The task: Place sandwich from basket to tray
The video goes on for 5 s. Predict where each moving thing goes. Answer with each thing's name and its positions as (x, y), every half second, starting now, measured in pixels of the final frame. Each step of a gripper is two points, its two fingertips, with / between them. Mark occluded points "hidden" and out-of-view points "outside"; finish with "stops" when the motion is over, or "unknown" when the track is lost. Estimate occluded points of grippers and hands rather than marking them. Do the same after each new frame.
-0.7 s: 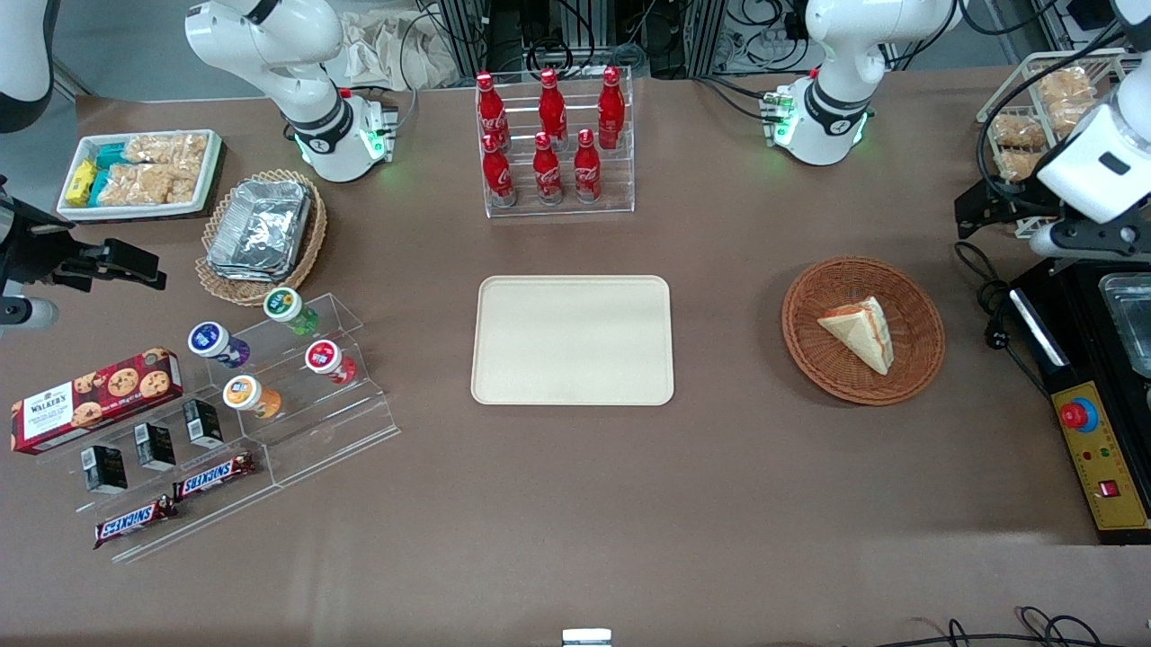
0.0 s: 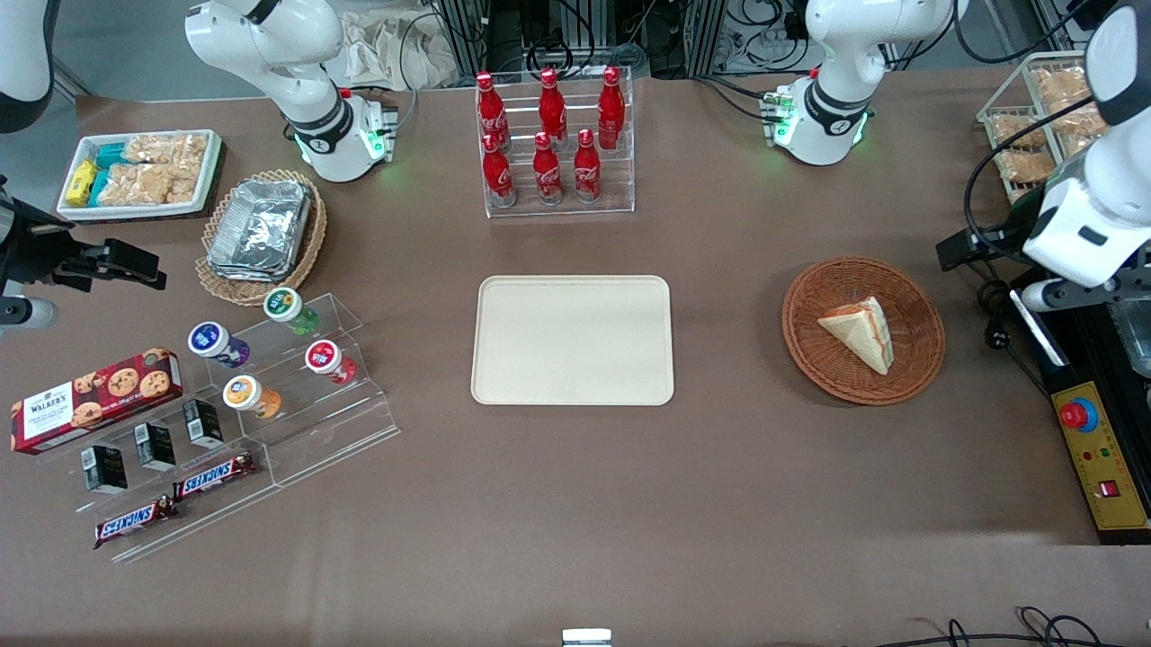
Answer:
triangular sandwich: (861, 332) (861, 332) (861, 332) (861, 332) (863, 334) (876, 330) (864, 319) (764, 317) (675, 340) (649, 360) (645, 356)
gripper: (943, 266)/(1013, 254) (894, 300)/(944, 274) (872, 316)/(906, 283) (856, 328)/(885, 296) (856, 326)/(872, 308) (868, 319)/(877, 311) (877, 301)/(889, 297) (755, 281)/(767, 278) (670, 304)/(682, 303) (640, 331)/(650, 329) (631, 338)/(656, 334)

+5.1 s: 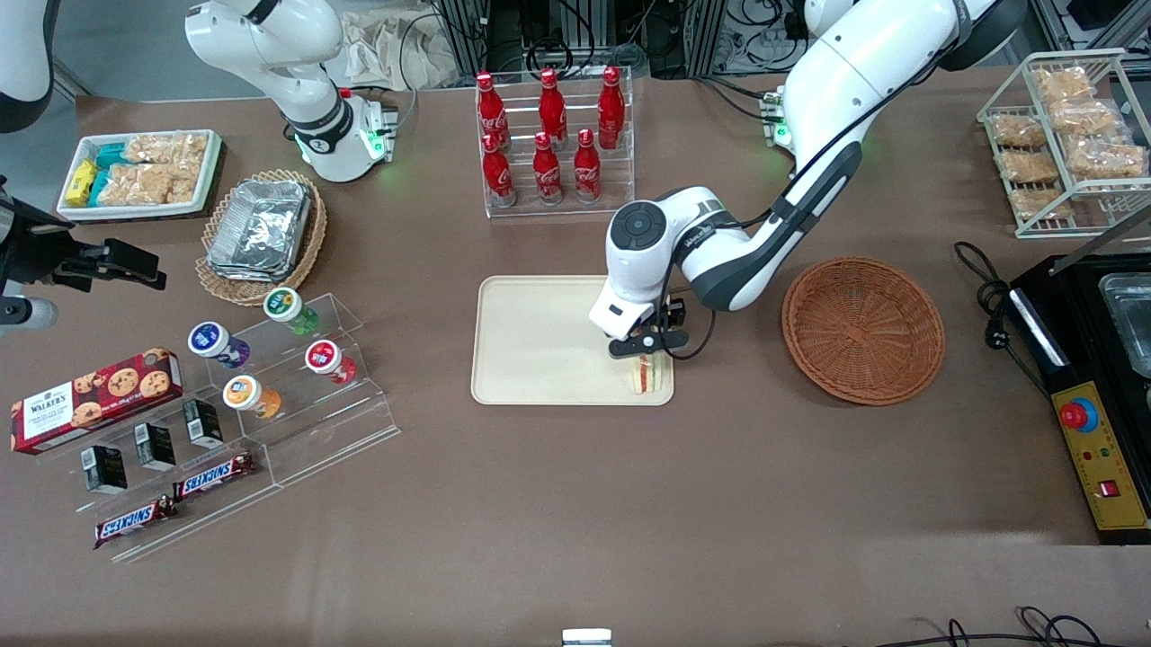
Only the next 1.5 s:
gripper: (625, 341)/(659, 336) (628, 354)/(678, 340) (696, 337)/(756, 319) (847, 300)/(920, 297)

